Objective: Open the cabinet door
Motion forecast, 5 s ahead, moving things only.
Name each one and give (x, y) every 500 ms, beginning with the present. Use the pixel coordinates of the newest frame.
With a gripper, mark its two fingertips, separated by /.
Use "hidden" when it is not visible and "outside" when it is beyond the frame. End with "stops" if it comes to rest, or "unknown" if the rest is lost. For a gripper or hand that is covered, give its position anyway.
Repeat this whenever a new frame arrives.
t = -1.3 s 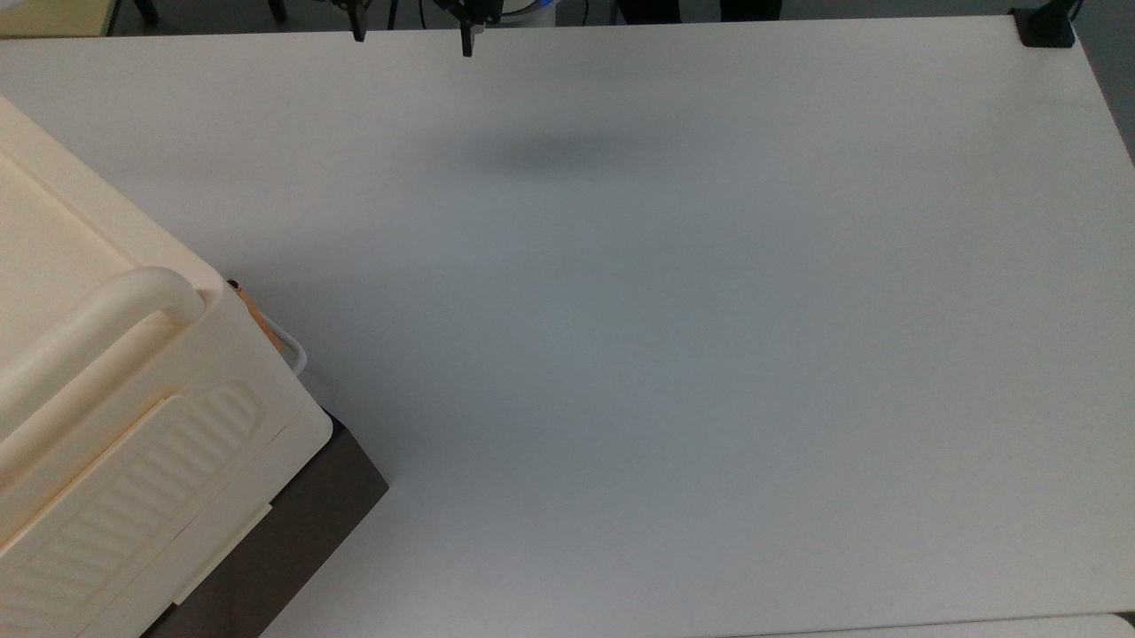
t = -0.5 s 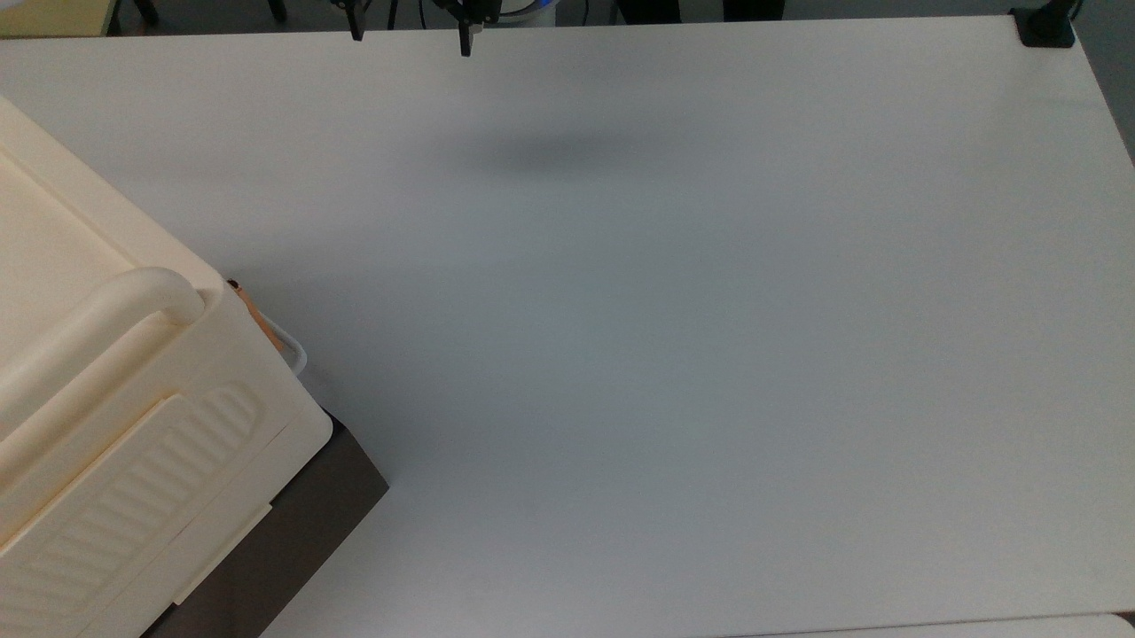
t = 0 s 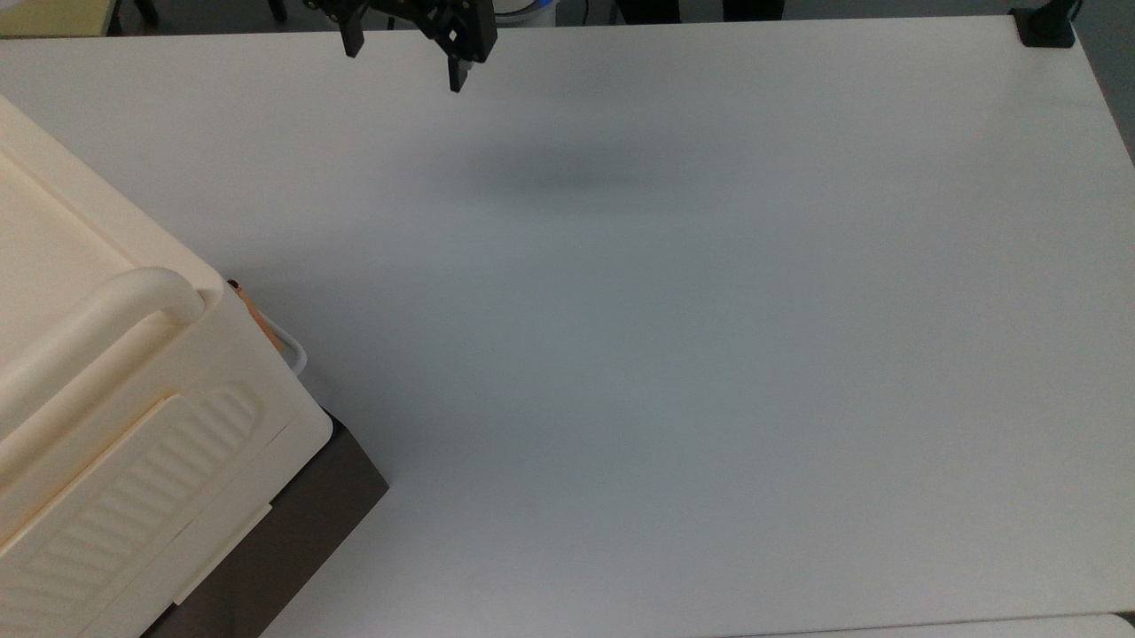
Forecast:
cream cabinet door: (145, 234) (145, 234) (145, 234) (145, 234) (145, 234) (145, 234) (145, 234) (149, 232) (165, 218) (183, 190) (191, 169)
gripper: (364, 51)/(458, 81) (322, 130)/(414, 176) (229, 217)/(312, 273) (206, 258)/(285, 310) (202, 266)/(281, 314) (231, 288)/(291, 323) (234, 302)/(276, 328) (236, 305)/(254, 316) (277, 273)/(291, 282) (303, 195)/(352, 228) (385, 102)/(485, 138)

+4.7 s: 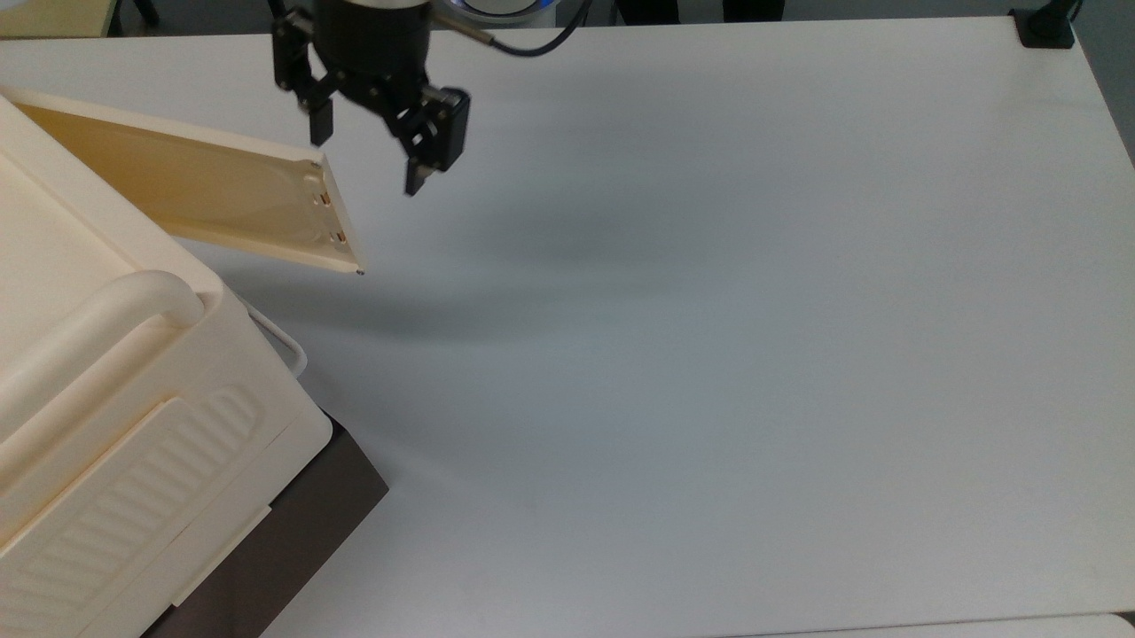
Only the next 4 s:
cream cabinet door: (188, 179) (193, 164) (195, 160) (195, 158) (195, 155) (195, 144) (156, 84) (117, 54) (97, 48)
gripper: (325, 149)/(402, 192) (411, 84)/(514, 106) (418, 43)/(519, 55) (399, 67)/(512, 79) (321, 80)/(449, 93) (249, 123)/(370, 153) (265, 39)/(383, 47) (372, 66)/(480, 71) (416, 70)/(516, 78)

